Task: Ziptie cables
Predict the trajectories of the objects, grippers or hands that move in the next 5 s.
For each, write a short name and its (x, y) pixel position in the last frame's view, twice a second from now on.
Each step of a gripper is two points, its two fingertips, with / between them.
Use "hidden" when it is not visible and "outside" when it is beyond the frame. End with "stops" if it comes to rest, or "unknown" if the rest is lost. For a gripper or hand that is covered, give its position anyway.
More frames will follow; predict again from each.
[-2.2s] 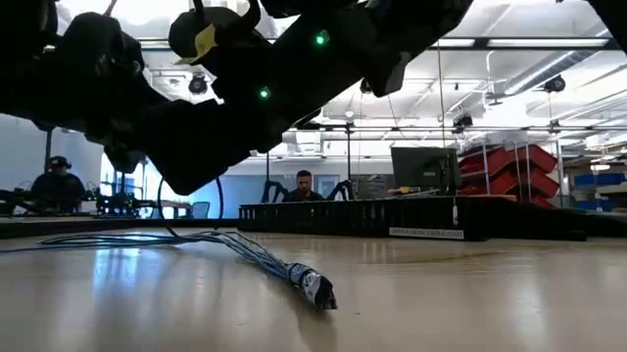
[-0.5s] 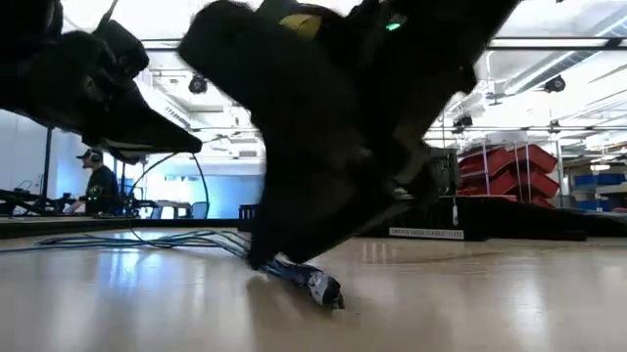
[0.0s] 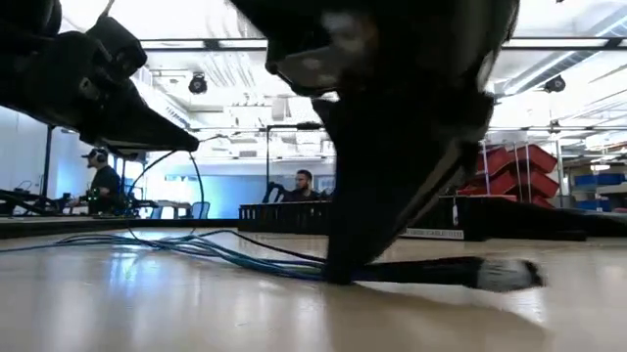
blue cable bundle with taped end: (282, 266) (343, 260) (338, 287) stops
black zip tie: (169, 186) (165, 188) (151, 190) (148, 191) stops
left gripper: (198, 142)/(195, 150) (198, 147)/(195, 154) (192, 147)/(189, 154) (191, 149)/(188, 155) stops
right gripper: (331, 281)/(345, 278) (384, 258)/(402, 256) (234, 118)/(245, 123) (219, 129)/(228, 133) (204, 142)/(212, 146) (192, 150)/(199, 156) (189, 149)/(196, 155) (200, 149)/(208, 154) (203, 153)/(213, 158) (189, 156)/(198, 162) (195, 156)/(203, 162)

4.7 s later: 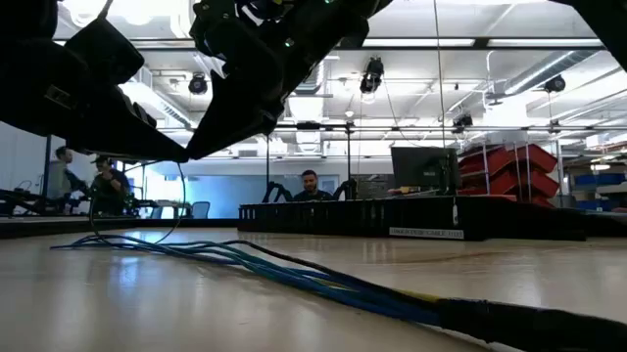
blue cable bundle with taped end: (338, 287) (340, 287) (342, 287) (344, 286) (345, 286) (345, 286) (345, 286) (346, 286) (351, 287) (357, 288) (357, 288)
black zip tie: (144, 194) (147, 192) (158, 185) (169, 178) (171, 177) (170, 178) (167, 183) (167, 183) (204, 174) (233, 180) (198, 210)
left gripper: (189, 154)/(186, 161) (192, 151)/(189, 158) (190, 155)/(186, 162) (188, 159)/(184, 166) (188, 160)/(184, 167) (188, 160)/(184, 167) (187, 161)/(183, 169) (186, 164)/(182, 171) (182, 183)/(173, 192) (175, 209)/(161, 220) (172, 213)/(160, 224)
right gripper: (187, 154)/(195, 159) (201, 157)/(209, 163) (236, 149)/(243, 154) (270, 141)/(278, 145) (239, 130)/(251, 136) (199, 133)/(214, 142) (190, 169)/(203, 174) (190, 165)/(200, 171) (236, 158)/(242, 163) (284, 131)/(291, 135) (244, 143)/(251, 148)

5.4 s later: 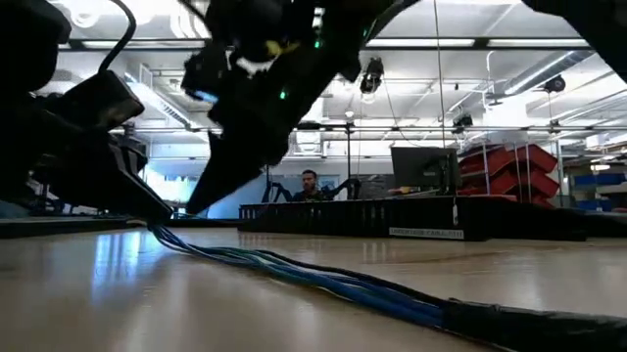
blue cable bundle with taped end: (359, 288) (357, 287) (358, 286) (353, 286) (249, 271) (251, 272) (255, 274) (319, 271) (221, 145) (225, 129) (229, 113)
black zip tie: (198, 213) (201, 221) (206, 221) (151, 207) (177, 217) (180, 222) (180, 222) (186, 226) (180, 215) (184, 197) (187, 180)
left gripper: (172, 212)/(160, 223) (174, 211)/(162, 222) (177, 209)/(167, 218) (169, 215)/(157, 222) (191, 176)/(187, 181) (225, 120)/(218, 127) (217, 109)/(212, 113) (197, 107)/(193, 110) (192, 115)/(188, 118) (195, 118)/(191, 121) (197, 121)/(193, 124)
right gripper: (186, 209)/(194, 214) (178, 219)/(188, 222) (190, 220)/(199, 222) (261, 162)/(268, 166) (258, 109)/(290, 133) (253, 281)/(335, 286) (266, 290)/(333, 290) (415, 308)/(433, 301) (315, 110)/(327, 110) (301, 97)/(311, 98) (287, 84)/(294, 85)

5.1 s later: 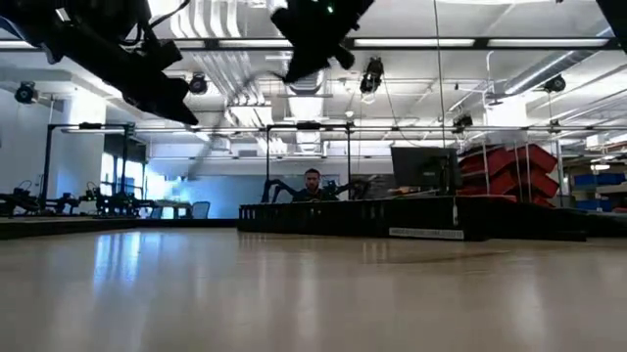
blue cable bundle with taped end: (229, 110) (236, 131) (255, 147) (277, 163) (339, 181) (398, 197) (402, 200) (402, 201) (399, 200) (387, 191) (369, 197)
black zip tie: (188, 176) (205, 200) (230, 203) (257, 200) hidden hidden hidden hidden hidden hidden hidden
black slotted cable tray: (361, 217) (361, 217) (361, 217) (361, 217) (397, 218) (433, 219) (436, 219) (428, 218) (416, 216) (388, 212) (369, 212)
flat black tray cover: (451, 232) (451, 232) (451, 232) (451, 232) hidden hidden hidden hidden hidden (397, 230) (397, 230)
left gripper: (198, 121)/(194, 124) (201, 118)/(197, 121) (203, 124)/(199, 127) (204, 132)/(201, 135) (214, 135)/(210, 139) (230, 141)/(226, 145) (267, 163)/(264, 168) (271, 195)/(262, 200) (270, 219)/(257, 223) (246, 209)/(232, 212) (236, 210)/(222, 211)
right gripper: (284, 81)/(291, 82) (277, 95)/(284, 97) (295, 115)/(303, 117) (319, 136)/(327, 138) (414, 146)/(423, 145) (507, 155)/(516, 153) (516, 176)/(527, 174) (512, 178)/(523, 176) (508, 176)/(519, 174) (507, 162)/(517, 160) (493, 171)/(503, 169)

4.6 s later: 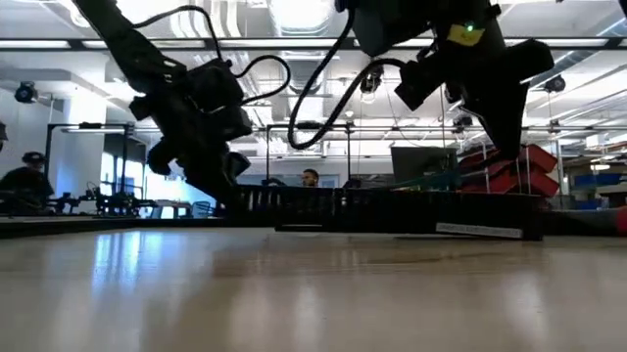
blue cable bundle with taped end: (384, 190) (365, 199) (355, 205) (350, 210) (325, 215) (317, 207) (320, 213) (321, 221) (324, 221) (332, 222) (340, 223)
black slotted cable tray: (382, 211) (365, 212) (359, 213) (356, 213) (330, 215) (322, 205) (326, 211) (328, 219) (332, 219) (341, 220) (351, 220)
flat black tray cover: (397, 230) (397, 230) (397, 230) (397, 230) (397, 230) (397, 230) hidden hidden hidden hidden (470, 236)
red-handled scissors: (602, 221) (600, 221) (600, 221) (599, 221) (597, 221) (596, 221) (587, 221) (582, 221) stops
left gripper: (241, 207)/(227, 210) (235, 210)/(220, 212) (232, 212)/(218, 213) (228, 213)/(214, 214) (208, 216)/(197, 216) (201, 197)/(191, 197) (204, 194)/(194, 193) (217, 195)/(203, 191) (237, 191)/(219, 187) (259, 200)/(241, 199) (281, 210)/(263, 212)
right gripper: (506, 159)/(516, 157) (490, 173)/(499, 172) (475, 184)/(485, 183) (476, 198)/(486, 197) (475, 177)/(483, 175) (488, 202)/(500, 201) (474, 225)/(490, 225) (435, 224)/(451, 225) (409, 219)/(424, 221) (403, 210)/(416, 211) (396, 201)/(409, 201)

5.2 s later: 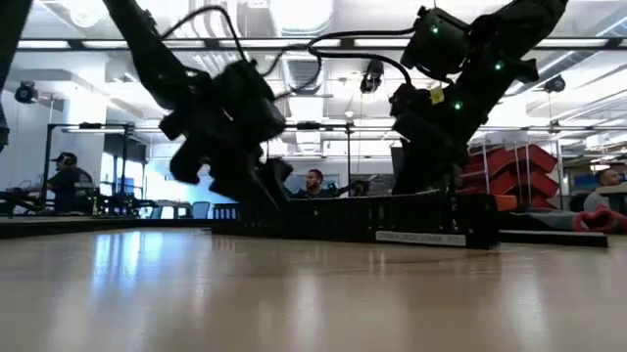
blue cable bundle with taped end: (343, 223) (335, 223) (335, 223) (315, 223) (314, 228) (319, 231) (326, 234) (333, 237) stops
black zip tie: hidden (212, 189) (214, 196) (182, 194) (133, 182) (128, 181) (133, 182) (138, 183) stops
black slotted cable tray: (355, 220) (344, 219) (344, 219) (323, 220) (327, 221) (334, 223) (342, 225) (351, 227) stops
flat black tray cover: (470, 236) (468, 235) (468, 235) (468, 235) (449, 235) (437, 235) (427, 235) (416, 235) stops
left gripper: (290, 213)/(272, 217) (305, 179)/(297, 179) (310, 217)/(288, 221) (247, 221)/(229, 223) (235, 226)/(215, 228) (237, 176)/(212, 187) (242, 112)/(213, 134) (247, 49)/(214, 81) (244, 52)/(213, 85) (244, 51)/(215, 83) (245, 48)/(218, 78)
right gripper: (394, 198)/(406, 198) (390, 194)/(402, 195) (390, 194)/(402, 195) (370, 179)/(390, 183) (349, 214)/(374, 216) (324, 222)/(349, 223) (298, 222)/(322, 224) (272, 223)/(296, 225) (279, 223)/(302, 225) (290, 227)/(313, 228) (292, 227)/(315, 228)

